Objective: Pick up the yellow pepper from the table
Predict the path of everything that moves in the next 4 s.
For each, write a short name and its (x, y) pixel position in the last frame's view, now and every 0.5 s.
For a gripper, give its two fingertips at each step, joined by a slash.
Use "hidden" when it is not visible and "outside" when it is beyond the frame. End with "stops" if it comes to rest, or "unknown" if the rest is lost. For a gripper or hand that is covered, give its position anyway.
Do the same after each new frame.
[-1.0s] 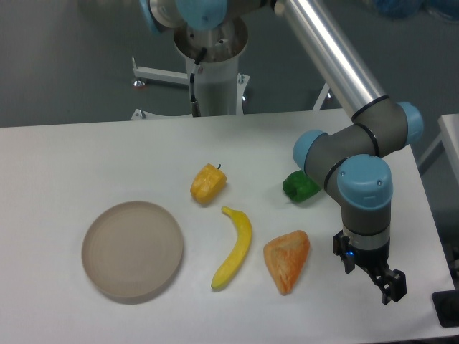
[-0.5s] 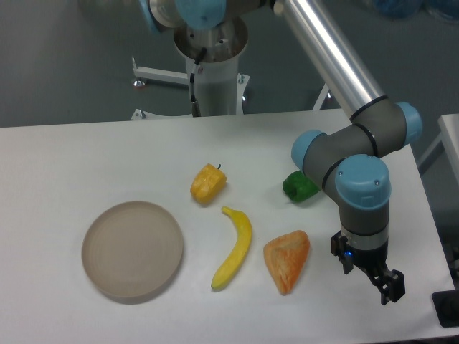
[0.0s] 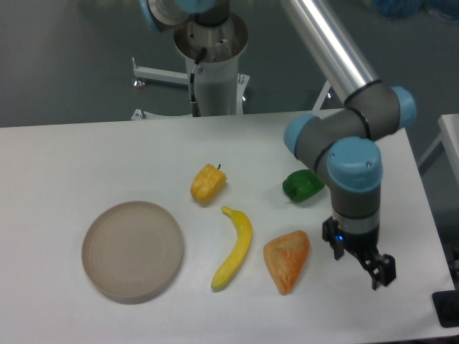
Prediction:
yellow bell pepper: (208, 184) (208, 184) (208, 184) (208, 184) (207, 184) (206, 184) (207, 184) (246, 197) (293, 229)
gripper: (378, 288)/(343, 261) (339, 231)/(306, 207) (277, 191)/(243, 173) (231, 186)/(200, 169) (221, 186)/(192, 167) (220, 185)/(192, 166) (213, 183)/(201, 174) (258, 193)/(246, 184) (308, 231)/(295, 220)

